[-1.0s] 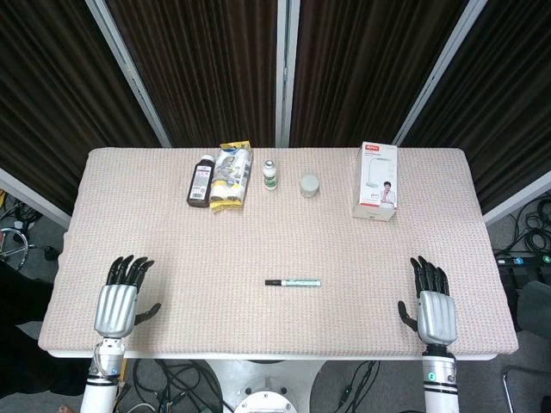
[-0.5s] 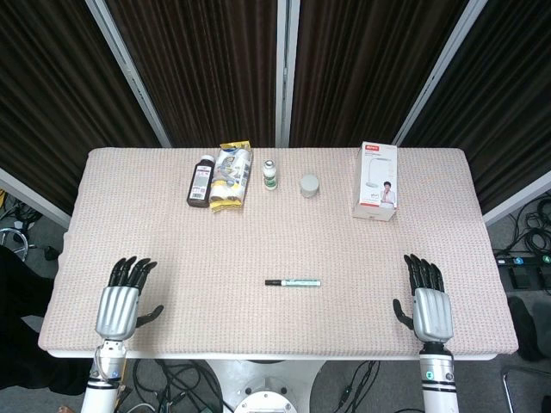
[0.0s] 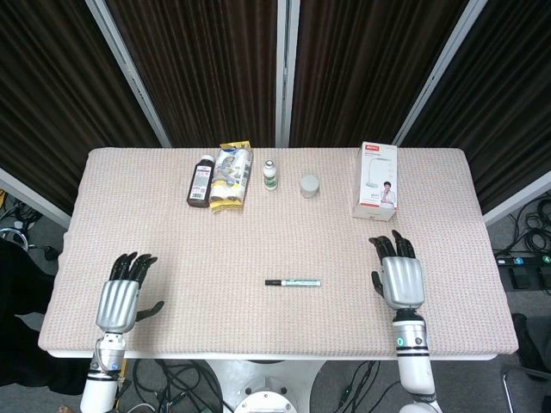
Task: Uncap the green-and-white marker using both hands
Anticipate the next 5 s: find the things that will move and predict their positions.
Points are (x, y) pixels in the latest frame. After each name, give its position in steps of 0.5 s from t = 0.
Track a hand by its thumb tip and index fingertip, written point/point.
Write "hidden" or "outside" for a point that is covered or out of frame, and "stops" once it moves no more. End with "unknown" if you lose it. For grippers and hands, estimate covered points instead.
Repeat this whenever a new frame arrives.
green-and-white marker body: (297, 282) (297, 282) (297, 282) (297, 282) (296, 282) (296, 284) (297, 282) (306, 266) (319, 238) (300, 225) (280, 222)
black marker cap: (273, 282) (273, 282) (273, 282) (273, 282) (272, 282) (272, 285) (273, 284) (281, 268) (291, 240) (272, 230) (252, 225)
left robot hand: (163, 303)/(157, 258) (164, 301)/(158, 257) (165, 302)/(158, 258) (163, 303)/(157, 259) (161, 304)/(155, 261) (161, 306)/(155, 263) (161, 307)/(155, 263) (164, 300)/(158, 257) (180, 277)/(174, 233) (206, 257)/(201, 213) (222, 245)/(216, 208)
right robot hand: (374, 273)/(370, 239) (327, 274)/(321, 262) (317, 282)/(311, 270) (311, 285)/(306, 273) (309, 286)/(304, 274) (308, 286)/(304, 275) (309, 284)/(304, 274) (319, 269)/(314, 260) (332, 241)/(326, 231) (313, 227)/(306, 217) (294, 224)/(287, 215)

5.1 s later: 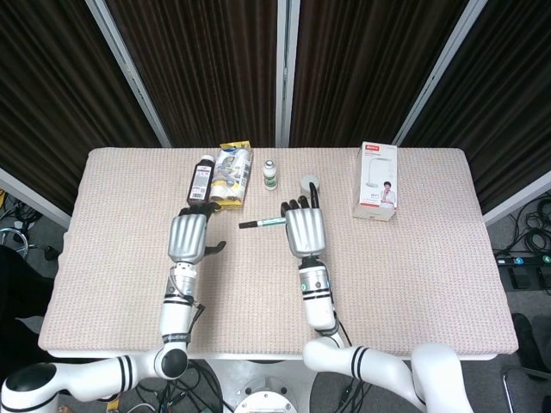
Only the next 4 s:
green-and-white marker body: (276, 221) (271, 217) (266, 220) (265, 221) (271, 221) (292, 231) (310, 245) stops
black marker cap: (248, 225) (243, 221) (238, 223) (236, 222) (232, 224) (223, 233) (221, 250) (224, 258) (225, 260)
left robot hand: (225, 243)/(219, 206) (235, 231)/(231, 210) (235, 227)/(232, 214) (233, 226)/(230, 218) (230, 227)/(226, 220) (221, 237)/(217, 231) (217, 252)/(213, 243) (216, 259)/(213, 241) (197, 275)/(191, 240)
right robot hand: (290, 224)/(283, 214) (283, 220)/(277, 211) (278, 223)/(272, 214) (276, 225)/(270, 215) (284, 225)/(278, 215) (307, 234)/(301, 225) (324, 251)/(319, 239) (322, 260)/(317, 240) (356, 282)/(352, 239)

